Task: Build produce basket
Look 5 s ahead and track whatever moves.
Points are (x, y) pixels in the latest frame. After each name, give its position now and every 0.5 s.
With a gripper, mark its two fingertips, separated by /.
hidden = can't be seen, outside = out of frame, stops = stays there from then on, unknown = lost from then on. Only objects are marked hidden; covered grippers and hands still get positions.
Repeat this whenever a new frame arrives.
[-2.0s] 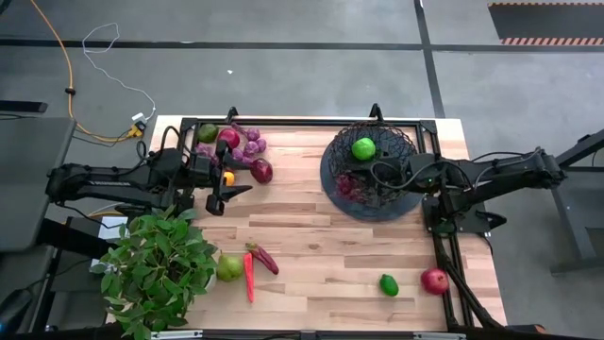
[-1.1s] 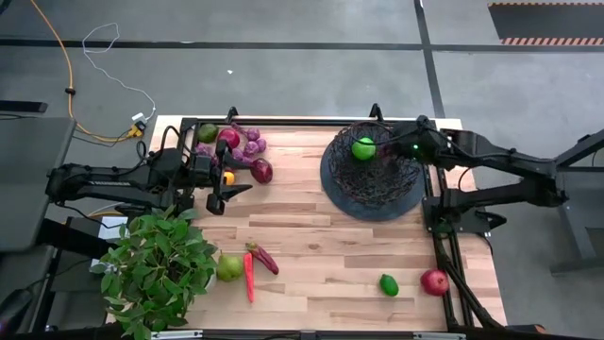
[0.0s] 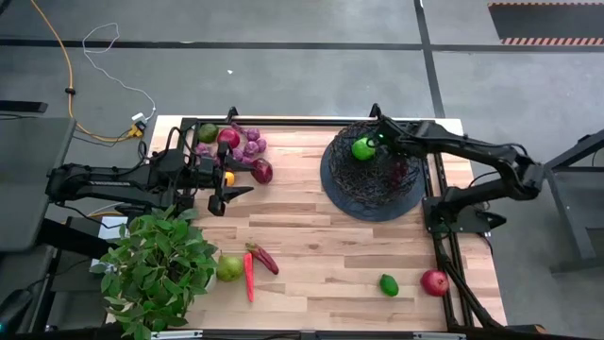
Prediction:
dark red grape bunch: (399, 166) (388, 161) stops
robot's left gripper: (256, 171)/(254, 188) (256, 171)/(254, 188) (256, 171)/(254, 189) (256, 171)/(254, 188) (256, 171)/(254, 188) (256, 171)/(254, 188) (257, 172)/(255, 189) (257, 174)/(256, 191) (264, 181)/(263, 196) (273, 218)/(269, 236) (269, 242)/(259, 263)
robot's right gripper: (394, 148)/(394, 148) (379, 141)/(379, 141) (376, 139)/(376, 139) (378, 138)/(380, 136) (375, 140)/(378, 136) (370, 141)/(379, 130) (361, 172)/(363, 159) (361, 177)/(363, 162) stops

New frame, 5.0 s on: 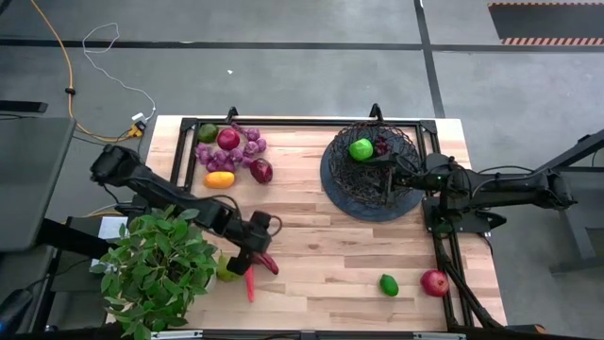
slender purple eggplant: (264, 259) (264, 259) (266, 257) (268, 251) (276, 228) (281, 191) (271, 179) (283, 184) (309, 183) (326, 181) (327, 181)
green pear: (229, 268) (226, 267) (224, 255) stops
robot's left gripper: (269, 242)/(259, 263) (269, 243)/(260, 263) (269, 243)/(263, 259) (267, 246)/(264, 253) (276, 222)/(273, 229) (289, 182)/(287, 191) (282, 177)/(281, 186) (288, 180)/(287, 188) (319, 180)/(319, 188) (334, 180)/(334, 188) (334, 180)/(333, 188)
robot's right gripper: (360, 179)/(362, 164) (360, 180)/(362, 165) (360, 180)/(362, 165) (360, 181)/(362, 166) (360, 181)/(362, 166) (360, 181)/(362, 167) (360, 180)/(362, 166) (354, 178)/(356, 163) (335, 180)/(335, 165) (325, 187)/(324, 171) (322, 186)/(322, 173)

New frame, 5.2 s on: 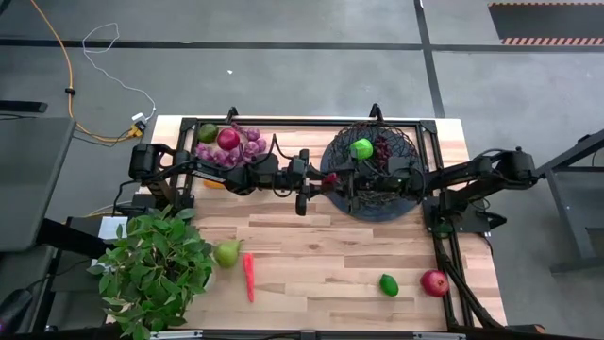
slender purple eggplant: (327, 181) (328, 180) (342, 175) (356, 170) (366, 168) (377, 174) (379, 178) stops
robot's left gripper: (334, 180)/(334, 188) (333, 177)/(333, 190) (313, 163)/(312, 179) (276, 168)/(275, 184) (274, 166)/(273, 182) (274, 166)/(273, 182) (273, 164)/(273, 180) (273, 164)/(273, 180) (273, 164)/(274, 180) (269, 150)/(274, 166) (283, 159)/(281, 173)
robot's right gripper: (322, 184)/(322, 175) (322, 182)/(322, 177) (335, 172)/(335, 168) (351, 169)/(352, 165) (359, 160)/(362, 156) (364, 174)/(365, 171) (371, 182)/(372, 178) (371, 184)/(372, 176) (357, 173)/(360, 161) (333, 143)/(337, 130) (328, 144)/(332, 132)

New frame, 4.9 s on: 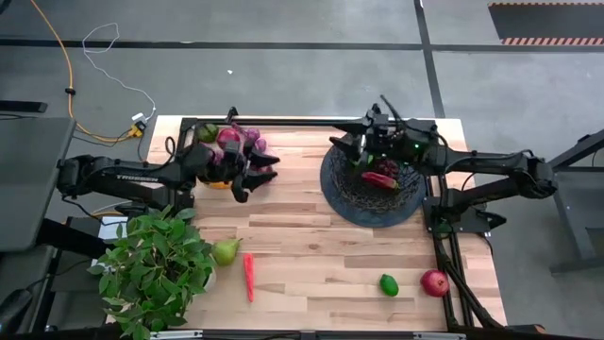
robot's left gripper: (280, 161)/(279, 174) (275, 141)/(274, 158) (271, 139)/(270, 154) (271, 139)/(271, 154) (271, 140)/(271, 156) (271, 139)/(271, 155) (271, 139)/(271, 154) (271, 138)/(271, 154) (270, 135)/(270, 151) stops
robot's right gripper: (331, 139)/(333, 127) (340, 150)/(344, 137) (345, 159)/(349, 147) (356, 196)/(356, 185) (379, 222)/(391, 212) (386, 247)/(403, 239) (380, 282)/(399, 275) (382, 290)/(400, 280) (384, 291)/(400, 281) (386, 289)/(403, 278) (396, 281)/(404, 273)

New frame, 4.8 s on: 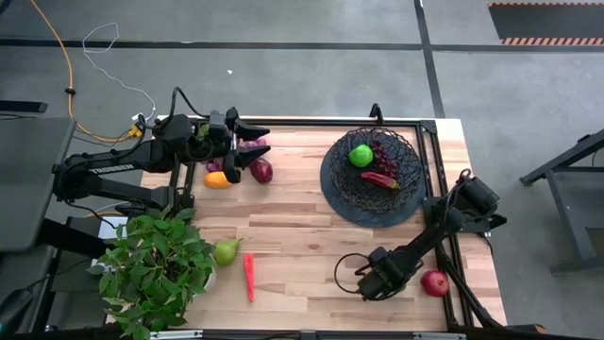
small green lime: hidden hidden (349, 184) (352, 165) (354, 159) (355, 158) (355, 164) (354, 171) stops
robot's left gripper: (270, 132)/(270, 147) (270, 132)/(270, 148) (270, 135)/(269, 150) (275, 148)/(274, 161) stops
robot's right gripper: (391, 287)/(403, 277) (373, 259)/(380, 250) (345, 183)/(349, 172) (350, 166)/(351, 156) (350, 165)/(352, 155) (355, 155)/(363, 150) (349, 172)/(358, 169) (350, 173)/(361, 172) (349, 169)/(359, 169) (347, 169)/(361, 168) (347, 160)/(367, 154)

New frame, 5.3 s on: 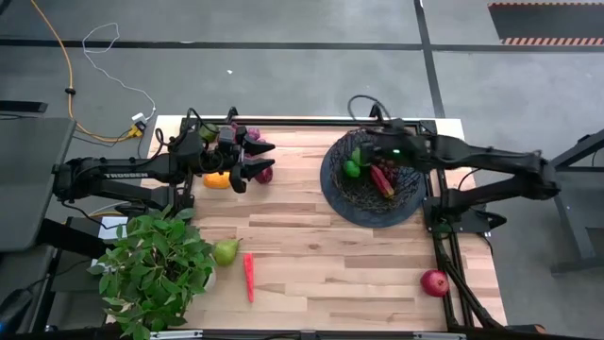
robot's left gripper: (275, 147)/(275, 161) (275, 147)/(275, 161) (276, 152)/(274, 167) (266, 146)/(264, 160) (267, 147)/(265, 162) (266, 141)/(268, 151) (249, 162)/(260, 164) (255, 167)/(267, 169) (249, 162)/(269, 164) (253, 167)/(272, 169) (244, 157)/(266, 158)
robot's right gripper: (357, 144)/(377, 138) (358, 151)/(370, 134) (350, 171)/(348, 151) (357, 166)/(352, 146) stops

